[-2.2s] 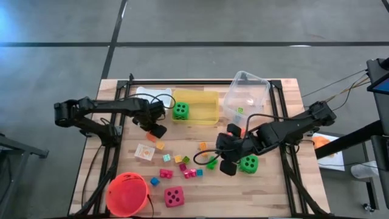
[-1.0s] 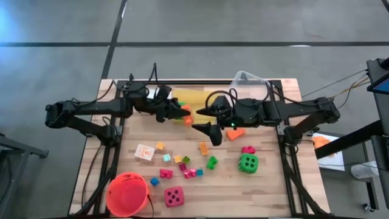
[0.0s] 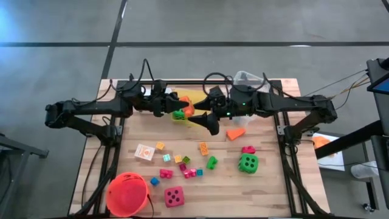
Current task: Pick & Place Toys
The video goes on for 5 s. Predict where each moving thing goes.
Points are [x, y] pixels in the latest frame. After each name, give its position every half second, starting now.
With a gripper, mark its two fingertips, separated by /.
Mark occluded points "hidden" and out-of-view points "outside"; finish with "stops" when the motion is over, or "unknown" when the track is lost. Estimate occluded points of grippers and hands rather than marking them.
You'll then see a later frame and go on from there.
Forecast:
orange foam block: [187, 107] [188, 108] [188, 108] [190, 106] [193, 103] [196, 100] [216, 96] [236, 92] [244, 92] [244, 97] [244, 102]
robot's left gripper: [191, 103]/[189, 104] [192, 105]/[190, 106] [192, 106]/[190, 107] [192, 107]/[189, 108] [193, 106]/[188, 108] [191, 102]/[187, 104] [178, 107]/[177, 109] [174, 107]/[173, 110] stops
robot's right gripper: [189, 119]/[191, 108] [186, 120]/[188, 109] [186, 119]/[188, 108] [185, 117]/[187, 109] [187, 116]/[188, 108] [193, 109]/[196, 102] [220, 98]/[227, 92] [237, 98]/[244, 92] [242, 100]/[249, 95] [241, 106]/[248, 101] [242, 110]/[248, 105]

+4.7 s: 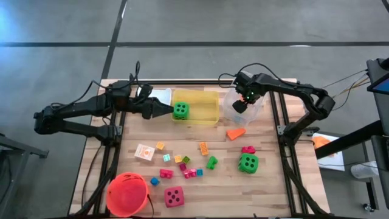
orange foam block: [244, 99] [244, 103] [243, 106] stops
robot's left gripper: [174, 108]/[174, 111] [174, 109]/[174, 111] [174, 109]/[174, 111] [174, 109]/[174, 111] [174, 109]/[174, 111] [165, 123]/[171, 126] [156, 134]/[164, 139] [154, 138]/[160, 142] [157, 143]/[163, 148] [156, 144]/[162, 149] [160, 145]/[162, 148]
robot's right gripper: [242, 108]/[248, 103] [242, 110]/[248, 105] [240, 113]/[246, 108] [239, 113]/[247, 107] [239, 113]/[248, 105] [244, 110]/[255, 103] [238, 120]/[247, 113] [236, 122]/[244, 114] [236, 118]/[244, 110] stops

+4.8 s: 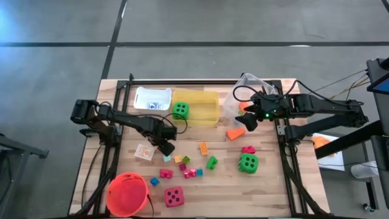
small yellow cube: hidden hidden [198, 120] [197, 116] [195, 114] [196, 114] [198, 113] [206, 111] [226, 107] [237, 96] hidden
robot's left gripper: [159, 145]/[162, 148] [166, 148]/[168, 150] [198, 120]/[198, 120] [198, 115]/[197, 116] [197, 114]/[196, 114] [198, 114]/[197, 114] [200, 113]/[197, 113] [201, 114]/[195, 115] [194, 125]/[198, 126] [154, 123]/[161, 130] [145, 133]/[150, 142]
robot's right gripper: [235, 118]/[244, 110] [232, 121]/[238, 110] [223, 122]/[228, 102] [203, 127]/[208, 106] [196, 128]/[200, 106] [195, 121]/[197, 106] [196, 116]/[197, 109] [200, 115]/[202, 108] [227, 110]/[229, 105] [240, 96]/[243, 93] [241, 101]/[245, 98]

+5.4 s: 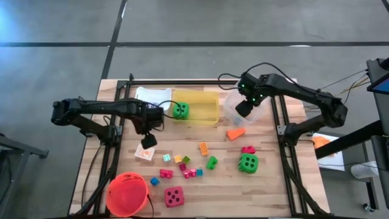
robot's left gripper: [147, 134]/[150, 143] [156, 135]/[160, 143] [156, 135]/[161, 143] [157, 134]/[161, 143] [157, 134]/[162, 143] [158, 134]/[162, 143] [161, 134]/[165, 142] [165, 133]/[169, 141] stops
robot's right gripper: [244, 108]/[248, 105] [241, 111]/[243, 108] [242, 108]/[244, 105] [241, 109]/[244, 106] [240, 109]/[243, 107] [239, 111]/[246, 104] [247, 113]/[255, 105] [250, 136]/[254, 123] [249, 153]/[252, 139] [248, 158]/[252, 143] [249, 167]/[251, 153]

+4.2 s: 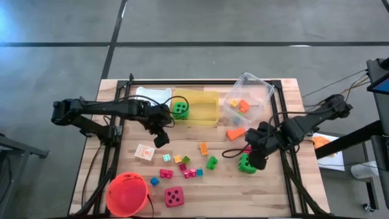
large green die: [248, 163] [248, 164] [247, 165] [247, 165] [245, 166] [245, 168] [246, 168] [245, 169] [243, 170] [239, 171] [235, 172]
robot's right gripper: [248, 156]/[252, 141] [249, 165]/[252, 151] [249, 168]/[250, 155] [249, 168]/[250, 160] [244, 167]/[246, 158] [247, 169]/[248, 160] [247, 171]/[248, 158] [246, 172]/[248, 159] [246, 174]/[248, 164] [245, 171]/[247, 166] [237, 169]/[238, 166]

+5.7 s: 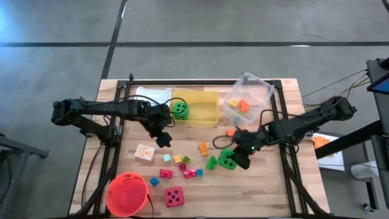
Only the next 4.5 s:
large green die: [229, 159] [217, 139] [205, 121] [201, 111] [202, 102] [201, 104] [200, 105] [199, 106] [196, 109] [196, 109]
robot's left gripper: [164, 140]/[169, 146] [164, 136]/[171, 140] [162, 130]/[168, 134] [157, 126]/[163, 130] stops
robot's right gripper: [231, 156]/[232, 154] [222, 134]/[223, 132] [208, 121]/[208, 118] [201, 109]/[202, 107] [201, 105]/[202, 103] [199, 105]/[200, 103] [201, 108]/[201, 106] [199, 109]/[199, 108] [196, 111]/[196, 110] [195, 113]/[195, 112]

